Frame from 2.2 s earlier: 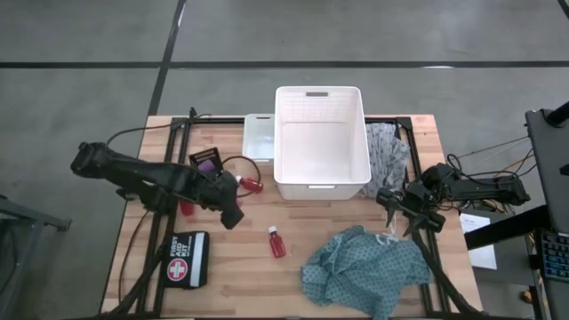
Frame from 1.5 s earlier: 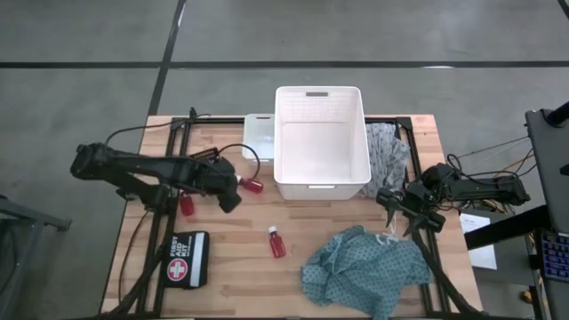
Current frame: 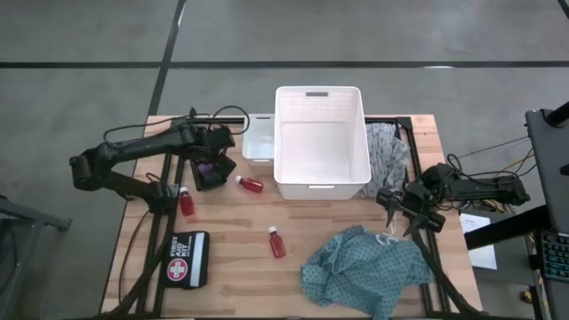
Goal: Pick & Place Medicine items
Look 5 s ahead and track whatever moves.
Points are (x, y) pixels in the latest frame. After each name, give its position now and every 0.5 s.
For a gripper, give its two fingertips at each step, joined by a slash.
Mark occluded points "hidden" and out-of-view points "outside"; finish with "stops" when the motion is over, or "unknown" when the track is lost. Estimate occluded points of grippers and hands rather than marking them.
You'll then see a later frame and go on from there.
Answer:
robot's left gripper: (211, 152)/(221, 160) (207, 148)/(216, 156) (204, 151)/(213, 159) (205, 162)/(212, 171) (198, 155)/(205, 164) (198, 150)/(205, 159) (199, 153)/(206, 162) stops

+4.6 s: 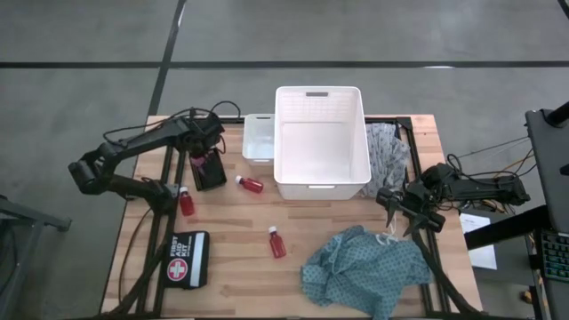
robot's left gripper: (199, 148)/(210, 162) (199, 150)/(209, 164) (201, 150)/(211, 163) (215, 146)/(224, 161) (228, 151)/(236, 168) (245, 166)/(250, 184) (265, 192)/(262, 211) (269, 210)/(262, 228) (270, 221)/(263, 239) (282, 234)/(273, 250) (280, 233)/(271, 247)

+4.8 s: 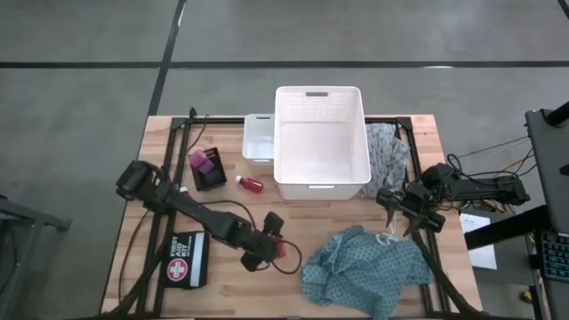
red bottle with white cap: (276, 243) (276, 241) (276, 239) (277, 238) hidden (274, 237) (271, 238) (270, 238) (268, 238) (266, 240) (262, 241)
robot's left gripper: (283, 237)/(274, 252) (279, 224)/(270, 239) (279, 219)/(271, 235) (278, 210)/(279, 228) (285, 219)/(290, 236) (286, 215)/(291, 232) (283, 218)/(289, 233) (281, 220)/(286, 233) (276, 222)/(281, 233) (275, 224)/(278, 231) (271, 225)/(275, 233)

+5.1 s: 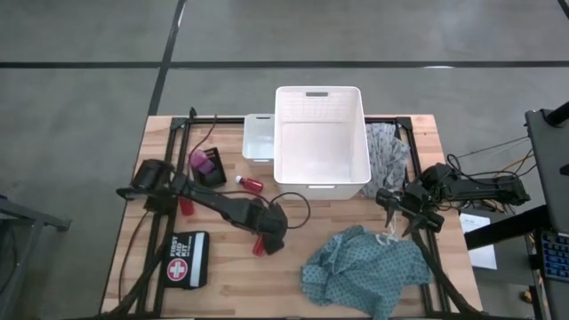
red bottle with white cap: (261, 242) (253, 223) (245, 194) (244, 164) (247, 147) (251, 140) (254, 144) (253, 147) stops
robot's left gripper: (271, 224)/(275, 232) (269, 212)/(272, 220) (253, 174)/(257, 182) (249, 145)/(255, 151) (246, 125)/(253, 130) (252, 120)/(258, 125) (256, 128)/(261, 134) (254, 130)/(259, 135) (254, 134)/(260, 139) (252, 133)/(261, 140) (252, 128)/(261, 136)

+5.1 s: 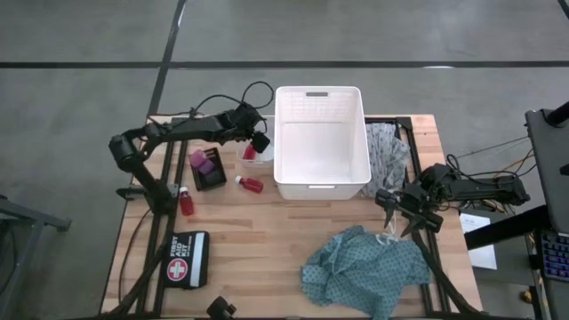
robot's left gripper: (252, 127)/(261, 135) (251, 132)/(258, 143) (235, 160)/(239, 173) (235, 170)/(235, 185) (237, 174)/(237, 187) (237, 175)/(237, 188) (239, 173)/(239, 187) (241, 177)/(240, 190) stops

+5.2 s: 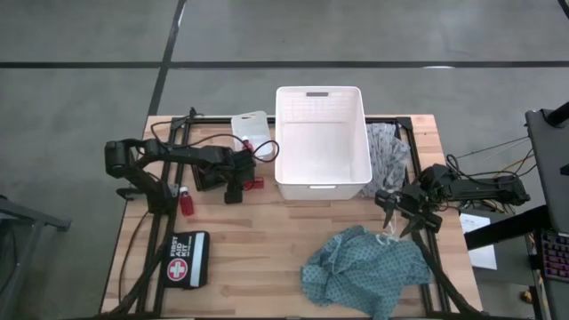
red bottle with white cap: (251, 184) (253, 184) (256, 171) (259, 149) (253, 133) (252, 133) (253, 136) stops
robot's left gripper: (240, 181)/(240, 188) (242, 181)/(242, 189) (246, 173)/(247, 181) (248, 148)/(251, 156) (240, 134)/(244, 141) (242, 137)/(246, 143) (239, 139)/(243, 145) (240, 139)/(245, 148) (239, 138)/(246, 148) (243, 134)/(249, 145) (241, 144)/(248, 156)

